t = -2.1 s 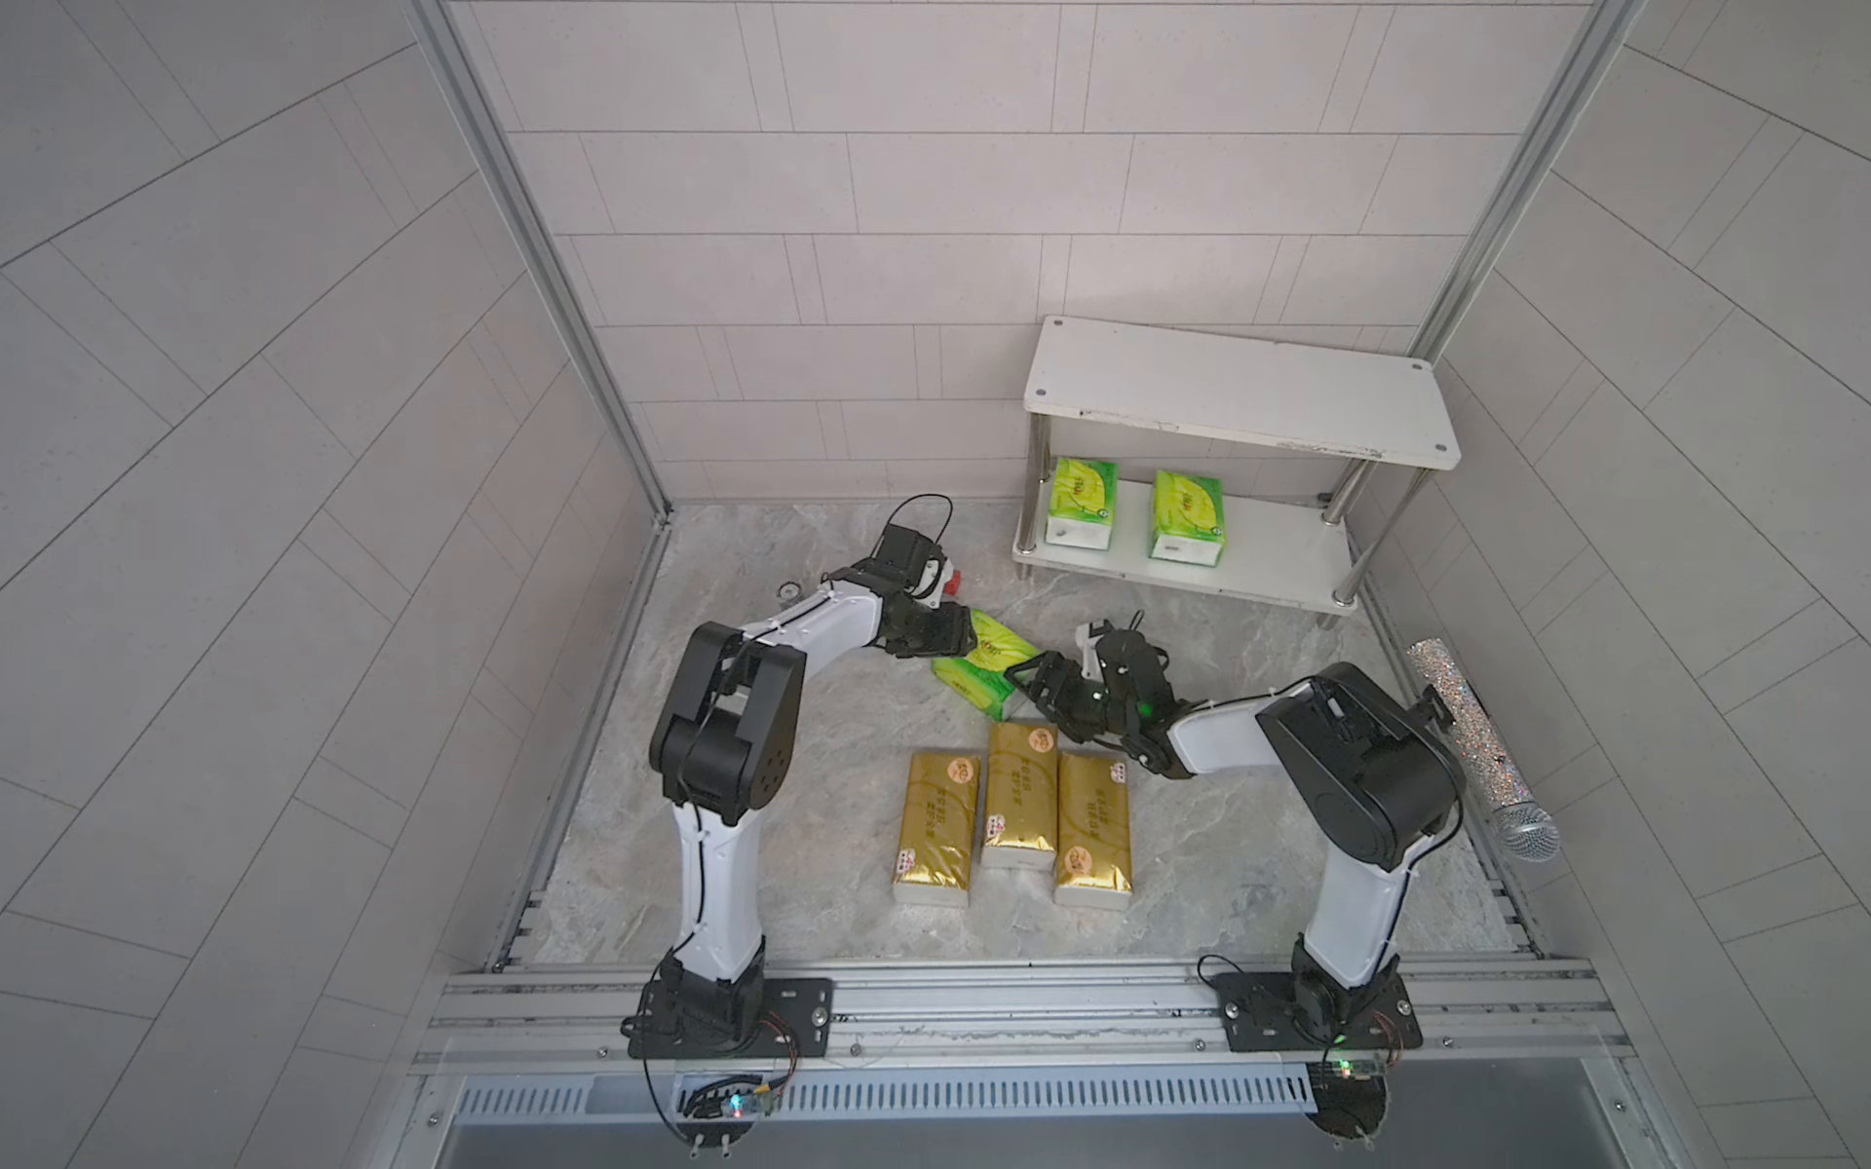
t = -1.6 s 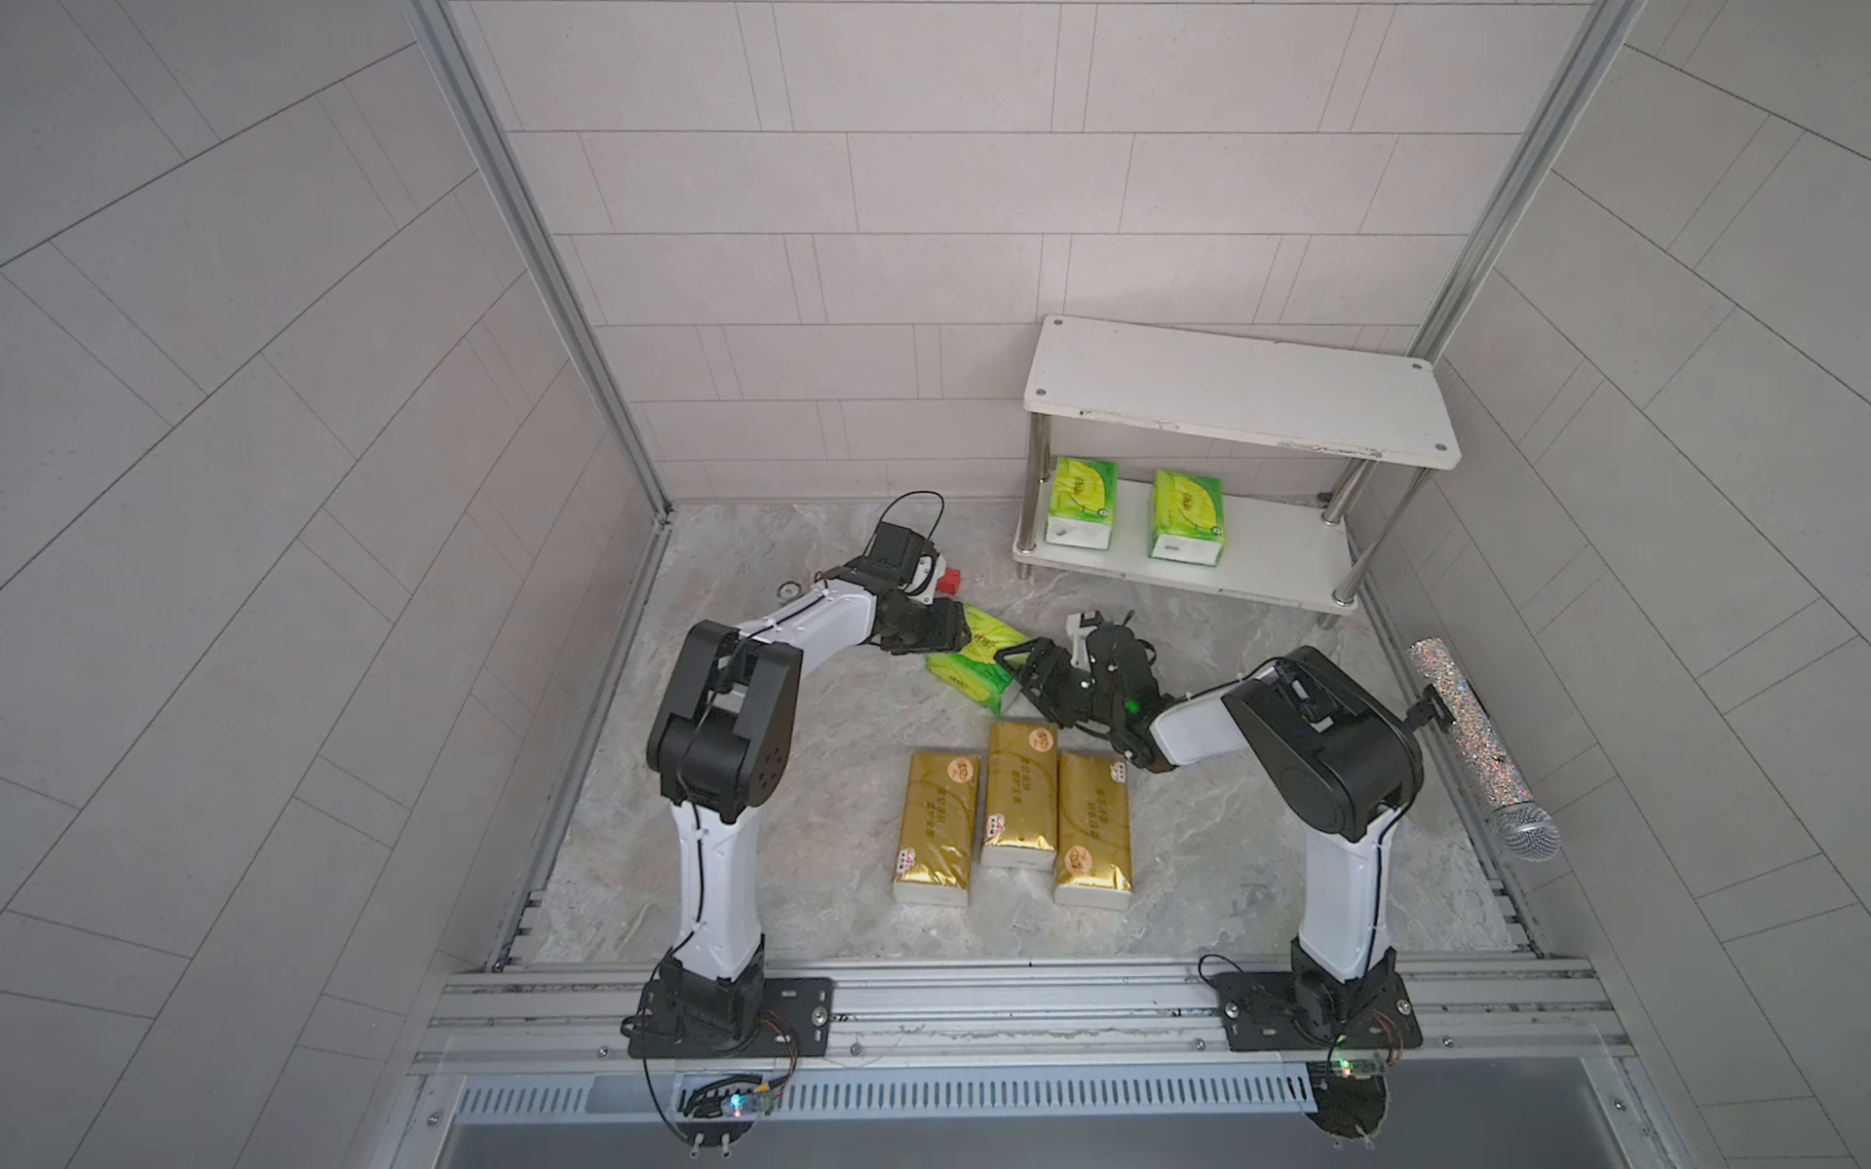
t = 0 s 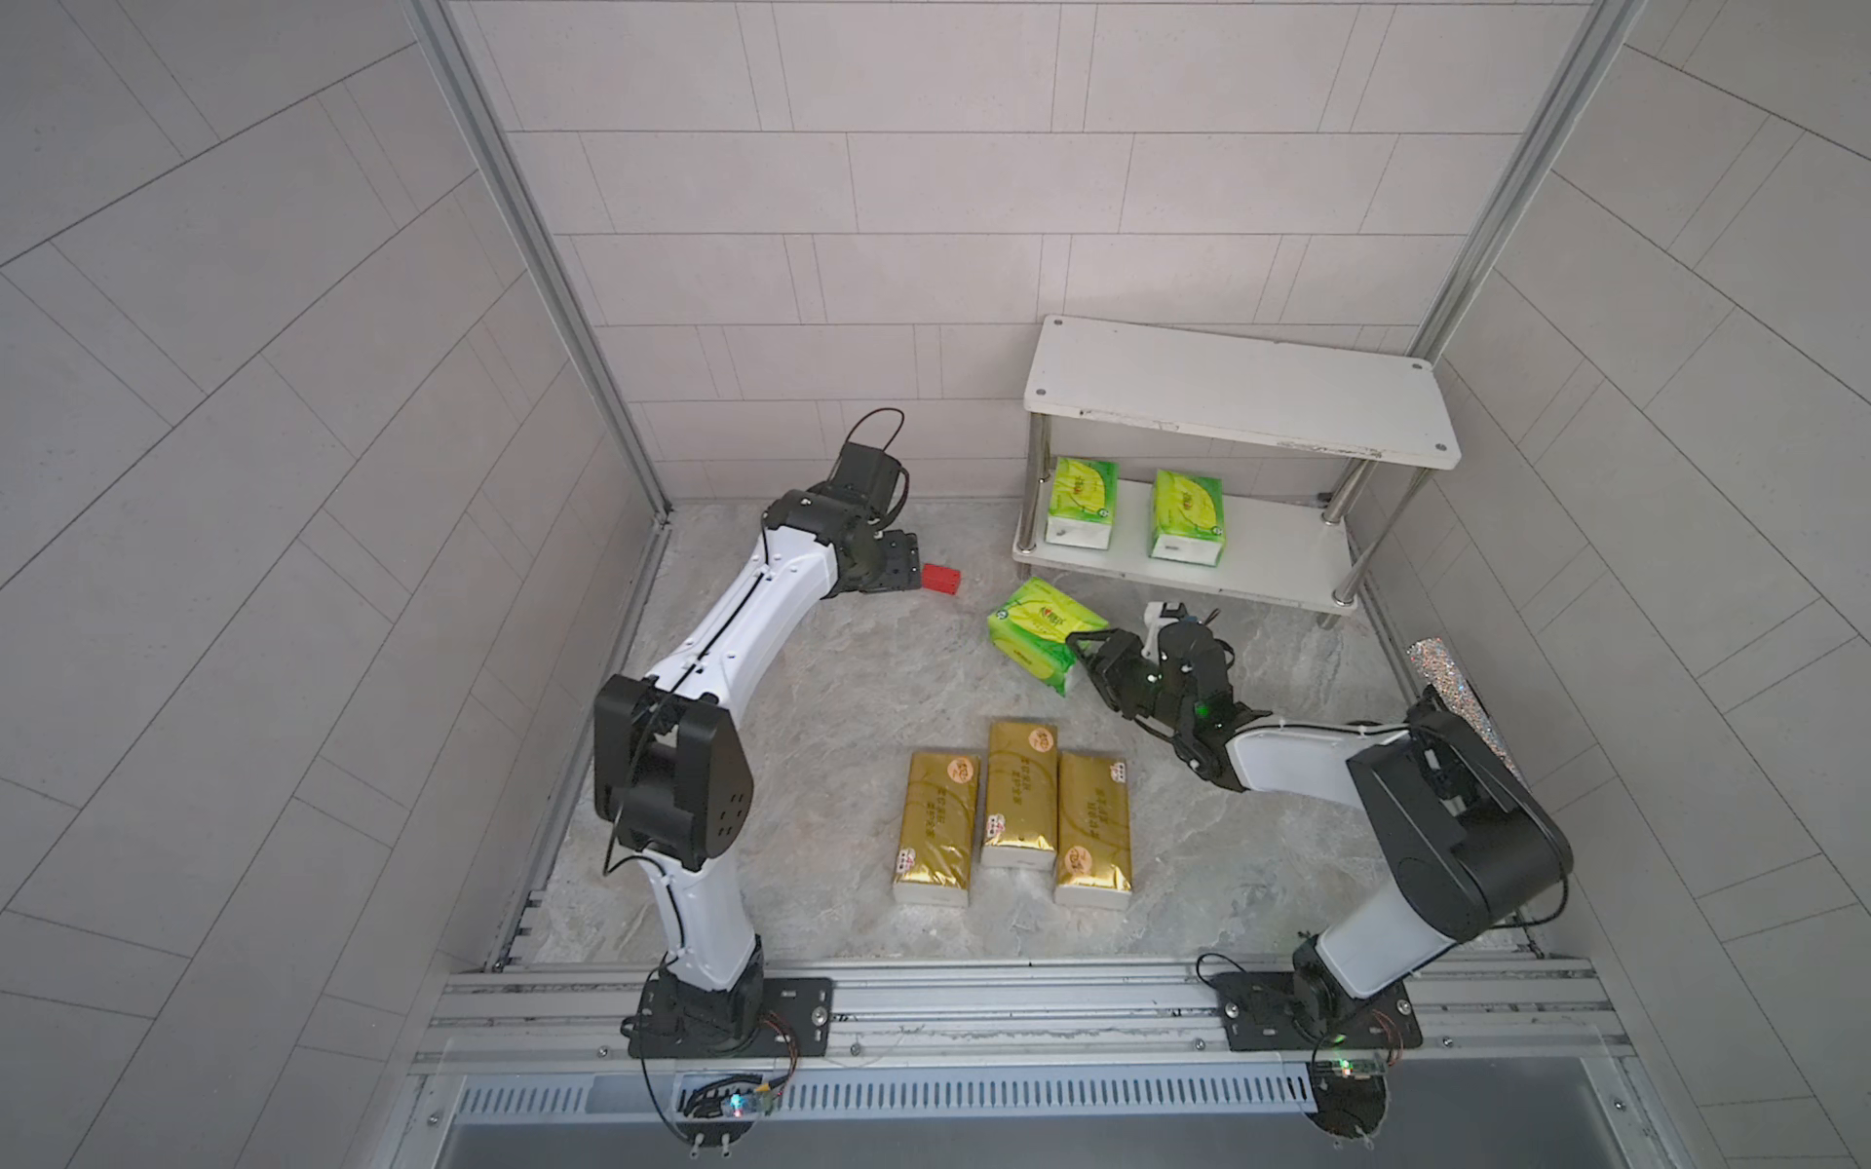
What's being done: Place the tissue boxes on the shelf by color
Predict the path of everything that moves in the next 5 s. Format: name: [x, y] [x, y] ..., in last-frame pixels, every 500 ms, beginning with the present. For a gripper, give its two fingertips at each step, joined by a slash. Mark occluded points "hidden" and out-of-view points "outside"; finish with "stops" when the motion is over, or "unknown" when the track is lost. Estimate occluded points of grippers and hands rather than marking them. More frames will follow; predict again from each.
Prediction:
green tissue pack: [1047, 634] [1138, 646] [1229, 658] [1278, 642] [1291, 601] [1303, 561] [1301, 553] [1295, 544] stops
left gripper: [921, 558]/[918, 587] [911, 578]/[910, 610] [902, 598]/[901, 632] [896, 611]/[896, 646] [894, 618]/[894, 652] [892, 625]/[892, 657] [892, 634]/[892, 666] stops
right gripper: [1064, 637]/[1076, 660] [1153, 649]/[1162, 674] [1242, 661]/[1249, 687] [1287, 645]/[1293, 671] [1294, 604]/[1300, 631] [1300, 564]/[1306, 590] [1295, 553]/[1301, 579] [1290, 544]/[1293, 573] stops

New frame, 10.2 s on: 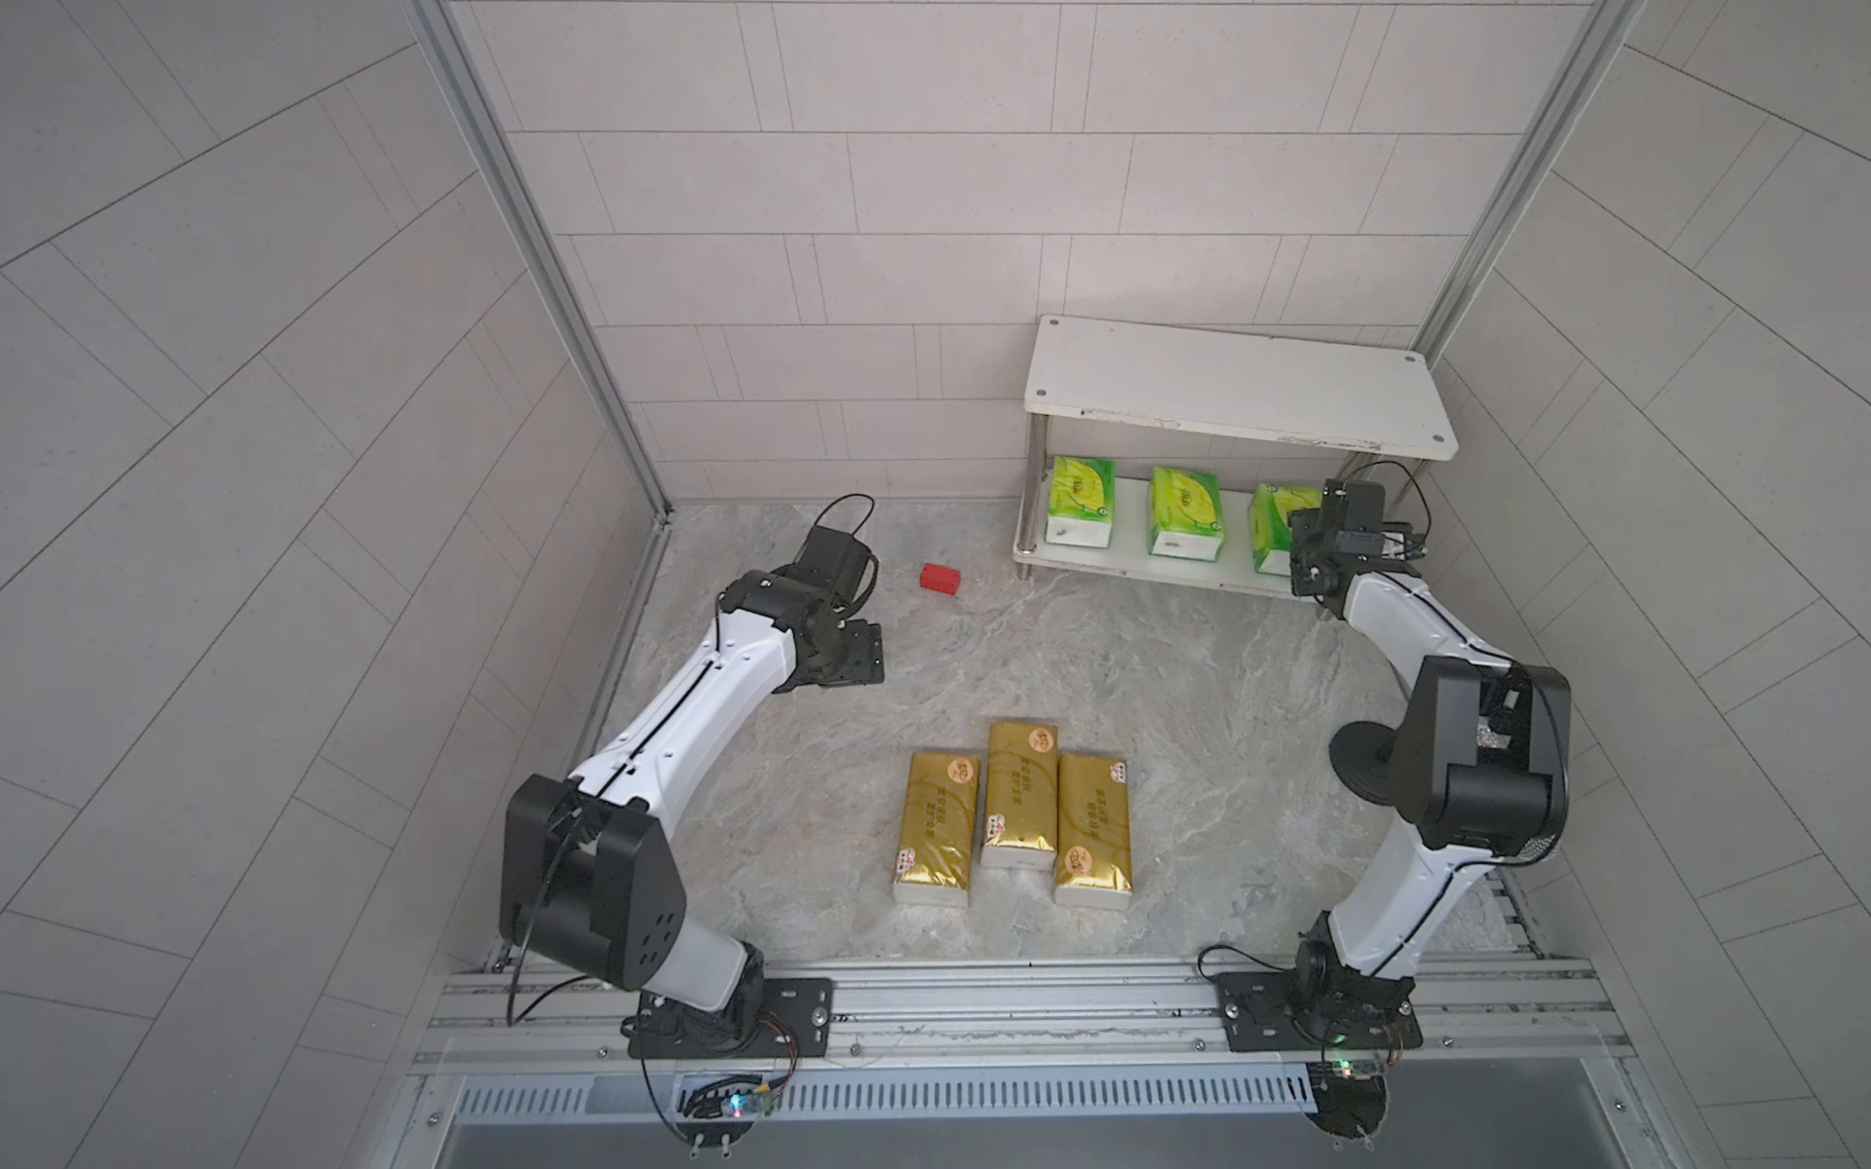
gold tissue pack: [938, 827] [938, 827] [938, 827] [941, 823] [943, 820] [947, 780] [952, 717] [953, 704] stops
left gripper: [883, 646]/[883, 681] [895, 662]/[893, 698] [941, 731]/[930, 769] [960, 760]/[948, 798] [978, 789]/[966, 827] [988, 761]/[973, 798] [993, 694]/[973, 730] [982, 676]/[969, 714] [982, 727]/[968, 765] [989, 735]/[974, 775] [968, 732]/[978, 767]
right gripper: [1289, 517]/[1295, 561] [1265, 544]/[1278, 586] [1175, 605]/[1193, 622] [1147, 646]/[1167, 665] [1119, 688]/[1142, 708] [1109, 706]/[1132, 727] stops

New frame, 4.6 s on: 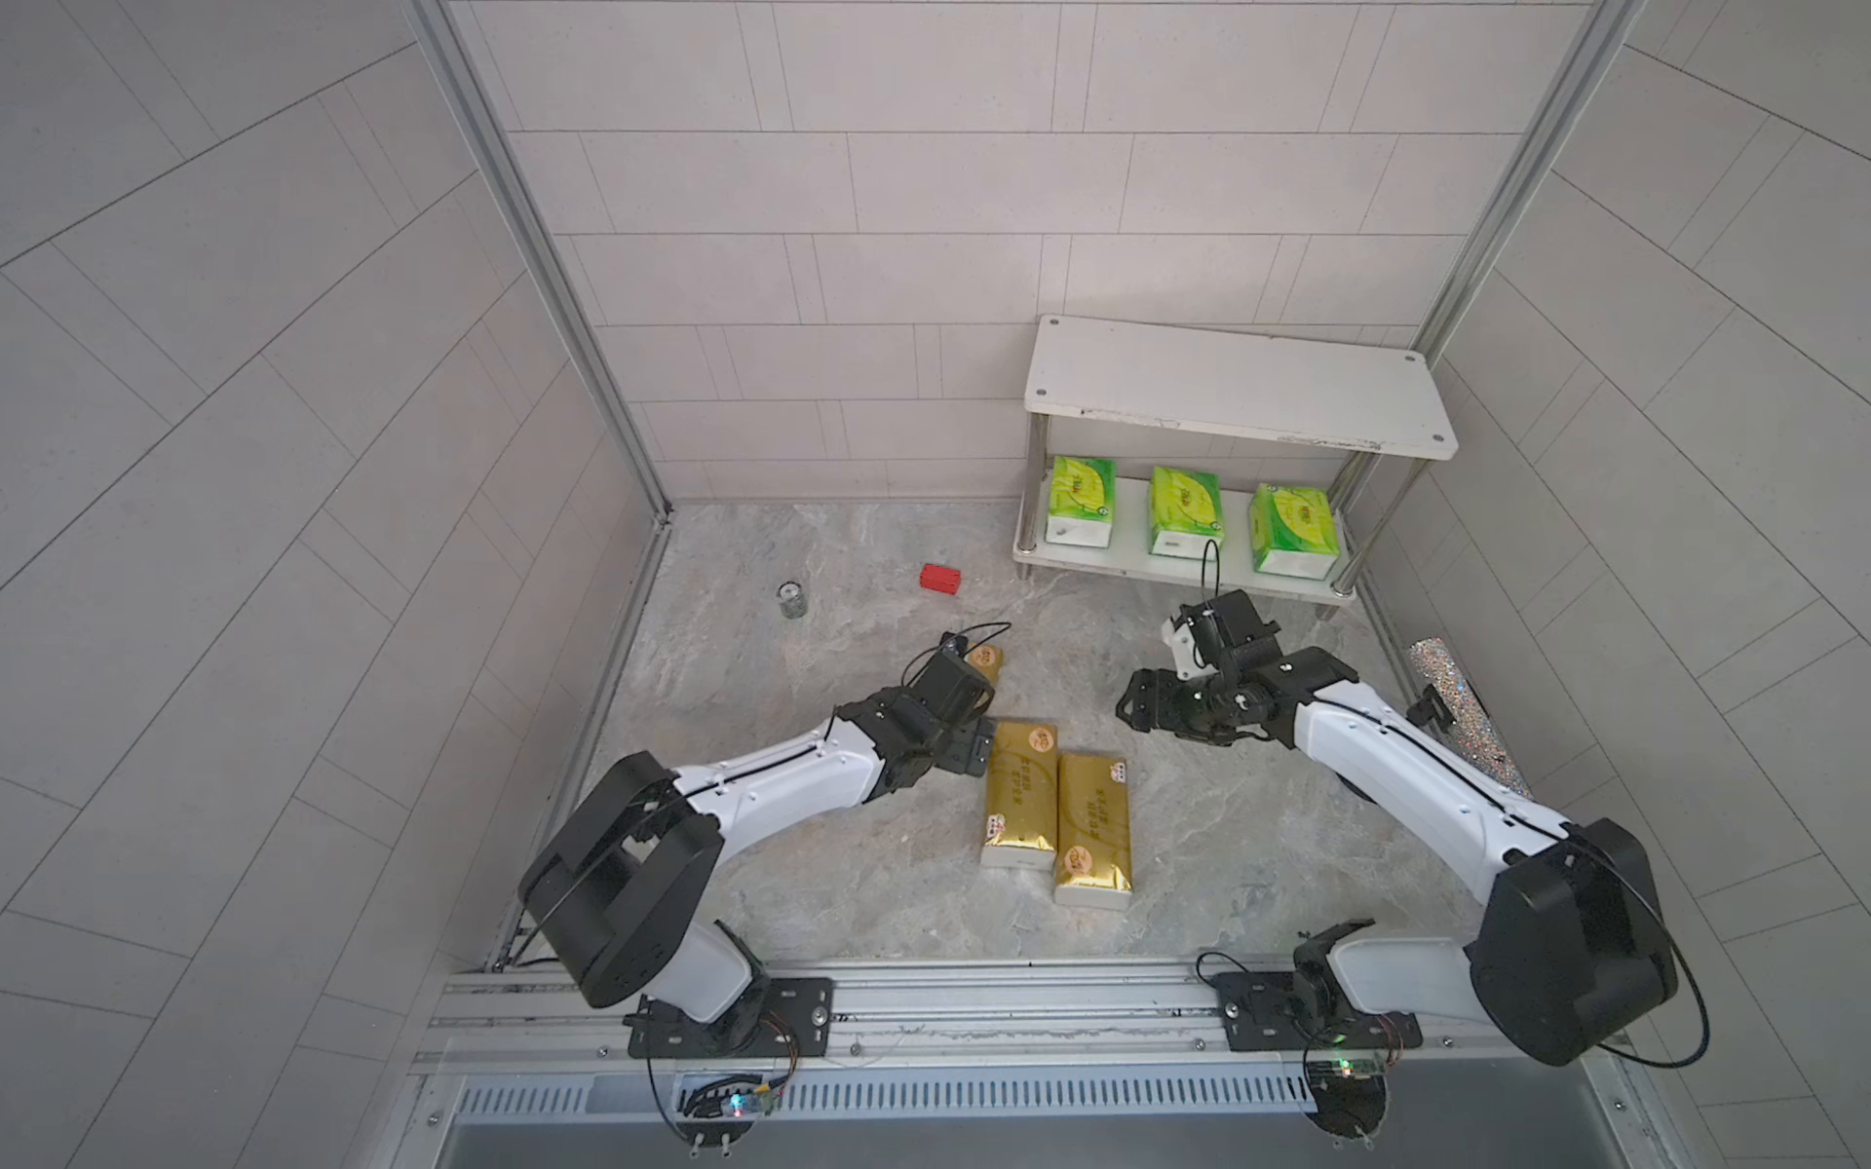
gold tissue pack: [956, 704] [958, 701] [959, 698] [970, 648] [991, 566] [1051, 440] [1081, 408] [1027, 466] [931, 613] [905, 665] [913, 661]
left gripper: [991, 734]/[976, 774] [959, 732]/[978, 764] [935, 731]/[979, 755] [942, 683]/[987, 703] [959, 605]/[1006, 622] [1017, 482]/[1063, 495] [1050, 451]/[1099, 465] [998, 508]/[1046, 520] [919, 652]/[966, 662] [908, 703]/[953, 698] [915, 686]/[969, 672]
right gripper: [1117, 707]/[1137, 728] [1117, 707]/[1137, 728] [1117, 707]/[1137, 728] [1122, 711]/[1142, 731] [1125, 713]/[1146, 734] [1123, 713]/[1144, 734] [1099, 711]/[1122, 736] [1120, 605]/[1151, 643] [1103, 617]/[1136, 653] [1086, 668]/[1116, 699] [1081, 680]/[1110, 709]

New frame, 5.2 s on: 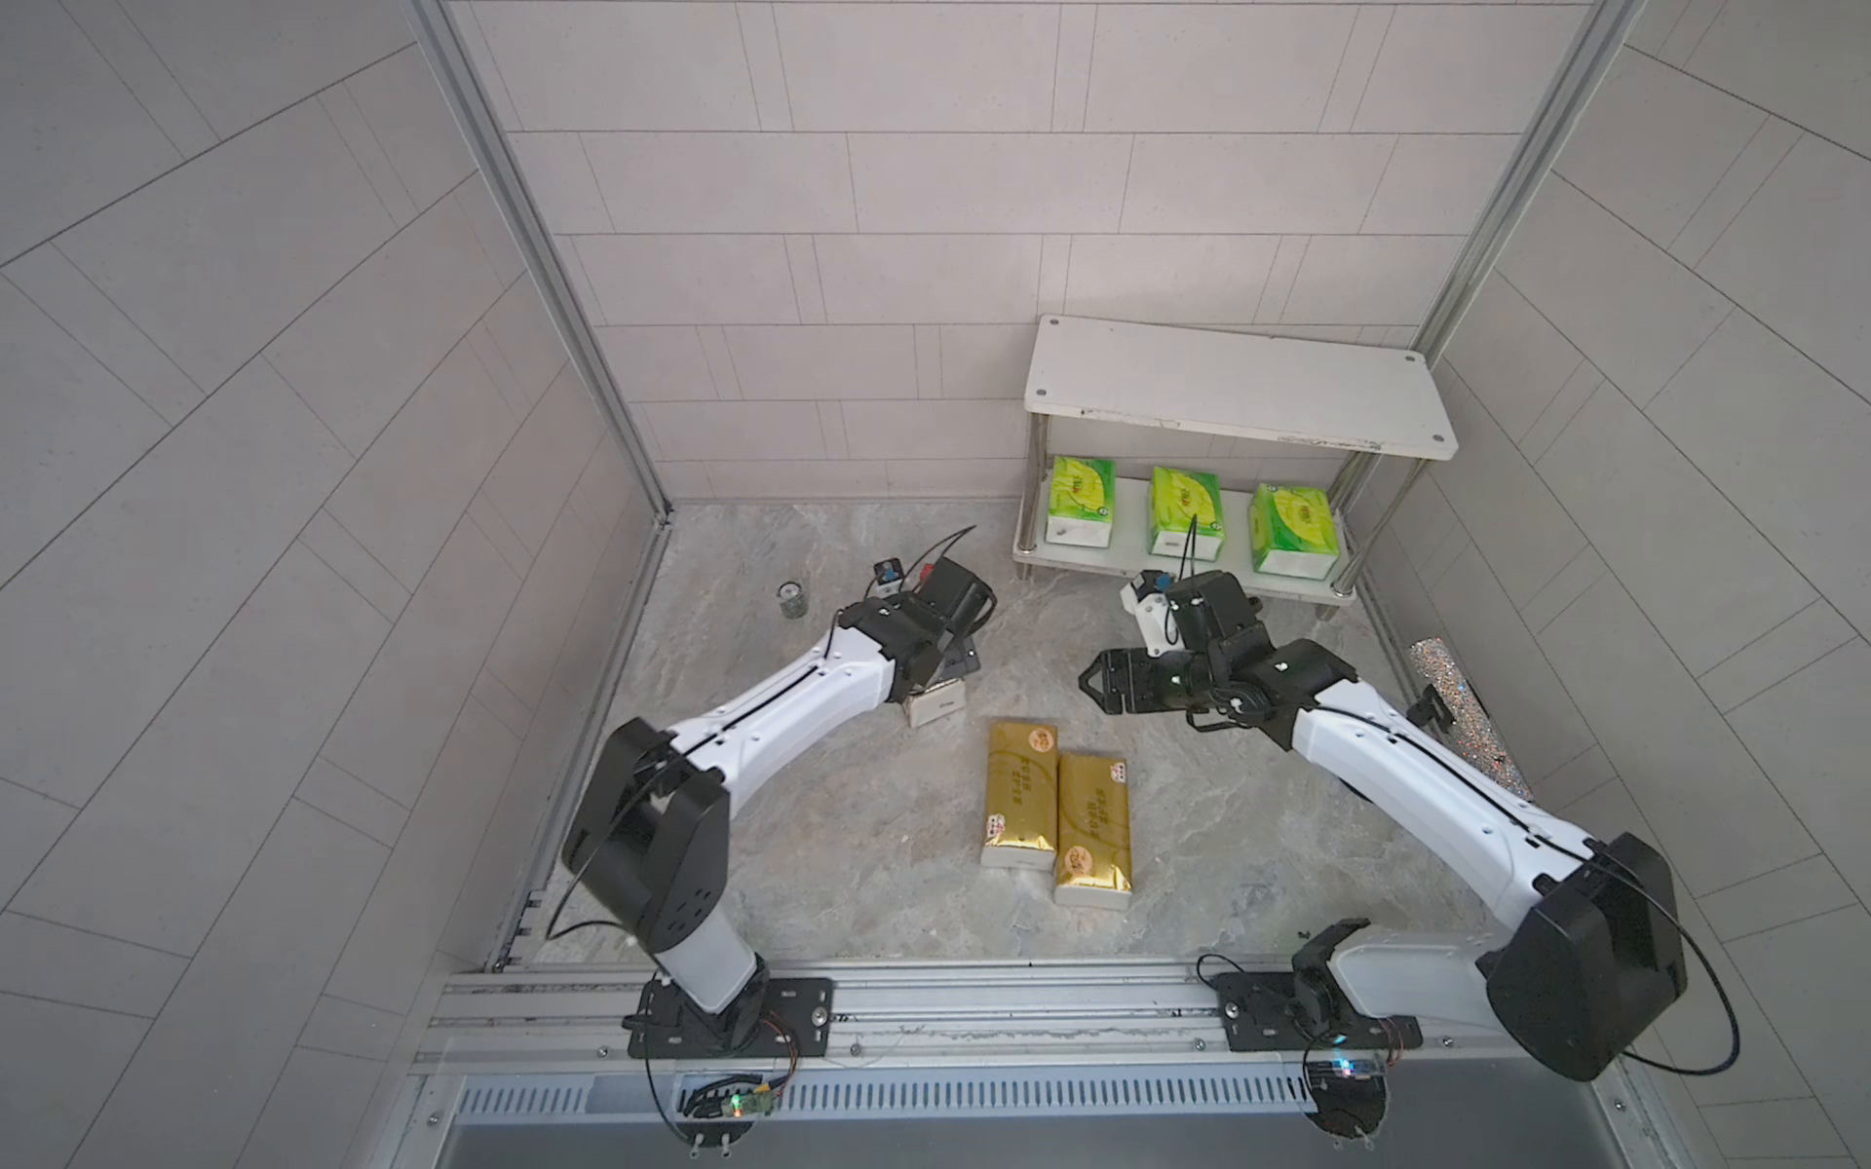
gold tissue pack: [915, 660] [915, 660] [915, 660] [911, 659] [909, 654] [918, 649] [953, 570] [1082, 377] [1116, 350] stops
left gripper: [915, 678]/[973, 663] [822, 669]/[848, 698] [813, 710]/[836, 739] [815, 714]/[838, 743] [816, 716]/[839, 745] [819, 710]/[842, 739] [801, 698]/[824, 731] [807, 707]/[827, 739] [824, 729]/[842, 761] stops
right gripper: [1079, 681]/[1108, 710] [941, 693]/[971, 725] [895, 684]/[918, 719] [902, 693]/[929, 708] [906, 692]/[935, 695] [915, 678]/[944, 681] [953, 605]/[988, 614] [1067, 427]/[1102, 427] [1091, 385]/[1122, 388] [1089, 368]/[1121, 375] [1085, 358]/[1117, 370]

